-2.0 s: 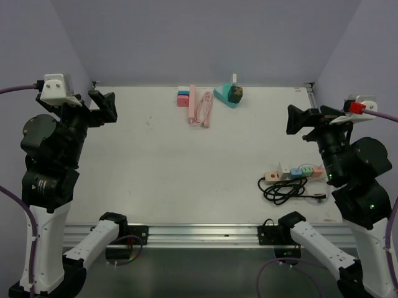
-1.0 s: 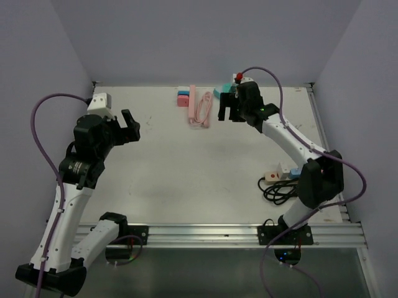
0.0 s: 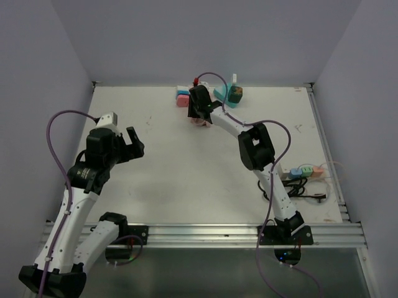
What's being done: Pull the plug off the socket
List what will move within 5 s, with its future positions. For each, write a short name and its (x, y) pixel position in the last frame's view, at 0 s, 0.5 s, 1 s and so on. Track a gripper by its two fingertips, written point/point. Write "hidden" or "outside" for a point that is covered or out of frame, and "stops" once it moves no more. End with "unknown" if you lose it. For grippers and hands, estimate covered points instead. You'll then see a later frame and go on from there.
pink power strip: (192, 103) (199, 132) (204, 161) (204, 162) (203, 162) (205, 163) (203, 163) (202, 163) (202, 163) (200, 162) (205, 165)
pink plug: (183, 101) (189, 131) (193, 162) (193, 164) (191, 163) (193, 163) (192, 163) (191, 163) (191, 162) (190, 161) (195, 163)
blue plug: (183, 94) (188, 125) (190, 156) (190, 158) (188, 157) (191, 156) (190, 155) (190, 154) (190, 154) (188, 153) (194, 156)
white plug: (183, 89) (186, 120) (188, 151) (187, 153) (186, 152) (188, 150) (188, 149) (188, 148) (187, 148) (185, 147) (193, 150)
robot's left gripper: (121, 150)/(143, 145) (129, 156)/(150, 150) (144, 171)/(161, 163) (148, 176)/(163, 166) (156, 178)/(170, 167) (170, 174)/(185, 164) (181, 169)/(196, 159) (183, 167)/(198, 158) (186, 165)/(198, 158) (183, 166)/(194, 157) (184, 150)/(184, 150)
robot's right gripper: (191, 114)/(195, 114) (204, 145)/(209, 144) (207, 173)/(212, 171) (201, 171)/(211, 168) (202, 174)/(206, 172) (202, 175)/(207, 174) (200, 174)/(205, 173) (198, 173)/(203, 173) (199, 174)/(204, 173) (196, 172)/(201, 172) (202, 175)/(207, 175)

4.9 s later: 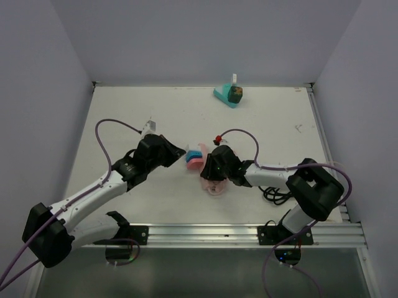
pink power strip: (205, 165) (204, 165) (202, 163) (201, 162) (201, 161) (203, 159) (214, 158) (220, 153) (219, 156) stops
pink plug: (195, 163) (194, 163) (193, 161) (192, 160) (191, 159) (187, 155) (177, 142) hidden hidden (148, 132) hidden
blue plug: (194, 156) (193, 156) (191, 153) (191, 152) (190, 151) (193, 148) (203, 146) (208, 143) (207, 148) stops
white plug: (193, 150) (192, 150) (190, 147) (189, 146) (188, 145) (190, 142) (202, 140) (206, 136) (204, 142) stops
robot's left gripper: (184, 151)/(184, 151) (176, 163)/(191, 152) (182, 165)/(197, 154) (185, 162)/(198, 152) (187, 163)/(196, 156) (184, 161)/(194, 153) (175, 146)/(184, 138) (145, 137)/(157, 128) (139, 125)/(151, 119) (137, 133)/(154, 124) (151, 136)/(167, 127)
robot's right gripper: (202, 175)/(207, 175) (202, 175)/(206, 175) (199, 171)/(203, 172) (198, 171)/(203, 171) (197, 171)/(202, 171) (198, 168)/(202, 168) (214, 166)/(219, 166) (218, 157)/(223, 157) (219, 165)/(224, 164) stops

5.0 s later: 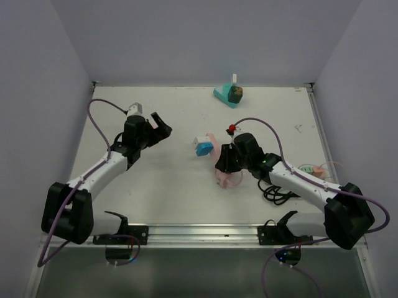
blue plug: (204, 149) (202, 148) (202, 149) (201, 149) (199, 149) (197, 149) hidden hidden hidden (167, 134) (167, 134)
white plug: (201, 142) (200, 141) (199, 142) (197, 142) (196, 142) (198, 140) (205, 138) (208, 138) (208, 141) (206, 143) (201, 144)
robot's left gripper: (154, 138)/(171, 129) (185, 155)/(199, 147) (193, 153)/(208, 143) (194, 154)/(208, 145) (195, 154)/(206, 146) (189, 151)/(198, 143) (162, 141)/(174, 134) (159, 130)/(172, 125) (157, 130)/(173, 124) (159, 131)/(177, 124) (183, 147)/(197, 141)
robot's right gripper: (217, 166)/(221, 165) (213, 166)/(218, 166) (212, 166)/(217, 166) (212, 167)/(217, 167) (211, 167)/(216, 167) (220, 163)/(224, 163) (223, 162)/(228, 162) (223, 161)/(228, 161) (224, 164)/(229, 163) (222, 166)/(227, 165) (218, 166)/(223, 165)

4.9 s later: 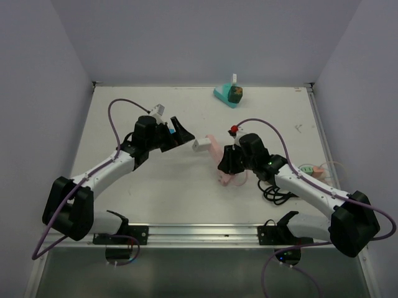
pink power strip: (219, 157) (216, 157) (215, 156) (215, 157) (213, 158) (213, 160) (211, 164) (219, 165) (227, 164) (229, 165) (228, 168)
white plug: (201, 145) (198, 142) (197, 142) (196, 144) (196, 144) (196, 145) (197, 147) (192, 148) (184, 150) hidden hidden
robot's left gripper: (179, 143)/(194, 137) (191, 151)/(205, 143) (193, 149)/(204, 141) (193, 147)/(204, 139) (194, 146)/(202, 140) (193, 147)/(201, 142) (192, 150)/(201, 146) (189, 153)/(197, 150) (180, 151)/(189, 148) (149, 151)/(160, 146) (144, 139)/(154, 134)
robot's right gripper: (219, 167)/(224, 166) (216, 166)/(220, 164) (215, 165)/(219, 163) (215, 166)/(219, 165) (212, 166)/(220, 163) (202, 161)/(217, 157) (203, 156)/(207, 155) (202, 159)/(206, 157) (222, 156)/(227, 155) (223, 154)/(228, 154) (223, 159)/(228, 159)

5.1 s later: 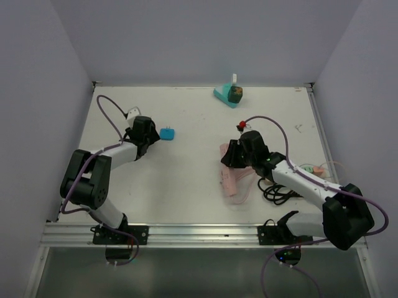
pink power strip: (228, 169) (228, 171) (229, 170) (231, 170) (244, 153) (265, 121) (273, 114) stops
robot's left gripper: (143, 140)/(154, 134) (135, 144)/(154, 135) (125, 140)/(145, 132) (124, 148)/(146, 142) stops
robot's right gripper: (223, 161)/(227, 161) (225, 162)/(230, 163) (230, 159)/(249, 167) (226, 169)/(241, 175) (241, 153)/(246, 155) (269, 115)/(274, 118) (264, 114)/(279, 123) (260, 126)/(279, 136) (274, 161)/(291, 176) (275, 163)/(289, 179) (281, 164)/(290, 177)

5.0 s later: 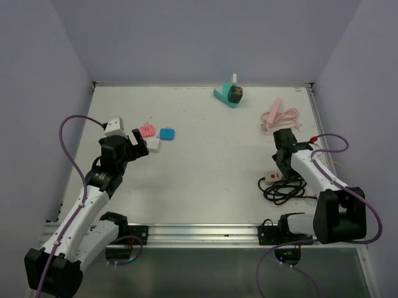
beige power strip with plugs and black cord: (295, 176) (279, 168) (227, 164) (204, 169) (204, 169) (204, 169) (204, 169) (201, 168) (194, 165) (193, 164) (191, 167)
robot's left gripper: (123, 147)/(145, 142) (124, 148)/(146, 142) (125, 148)/(146, 143) (128, 149)/(149, 144) (166, 159)/(185, 162) (202, 165)/(219, 177) (204, 169)/(214, 182) (204, 172)/(208, 178) (202, 165)/(206, 170) (202, 164)/(206, 168) (197, 166)/(202, 171)
robot's right gripper: (281, 164)/(290, 177) (266, 162)/(278, 169) (212, 175)/(224, 169) (192, 183)/(207, 170) (210, 166)/(228, 160) (229, 169)/(246, 168) (230, 175)/(246, 175) (220, 176)/(235, 175) (210, 181)/(223, 180) (204, 177)/(211, 177) (207, 177)/(210, 177)

